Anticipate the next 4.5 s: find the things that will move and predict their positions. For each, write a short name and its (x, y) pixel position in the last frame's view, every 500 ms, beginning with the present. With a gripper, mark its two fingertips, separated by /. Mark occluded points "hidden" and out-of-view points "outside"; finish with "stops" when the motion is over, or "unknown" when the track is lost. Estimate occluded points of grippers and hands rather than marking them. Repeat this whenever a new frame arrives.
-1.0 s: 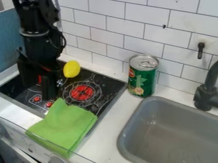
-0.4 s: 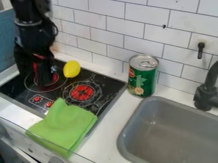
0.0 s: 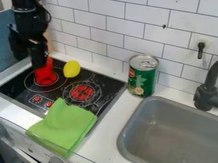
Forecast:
red bell pepper: (43, 70) (43, 69) (43, 69) (43, 69) (44, 69) (32, 71) (18, 85) (9, 103) (8, 105) (9, 106)
black robot gripper: (20, 60)/(40, 68) (23, 54)/(40, 61) (28, 54)/(43, 60) (31, 56)/(44, 60) (37, 56)/(42, 58) (24, 59)/(29, 60) (9, 72)/(14, 73) (1, 91)/(5, 92) (0, 93)/(3, 94) (0, 85)/(4, 91)

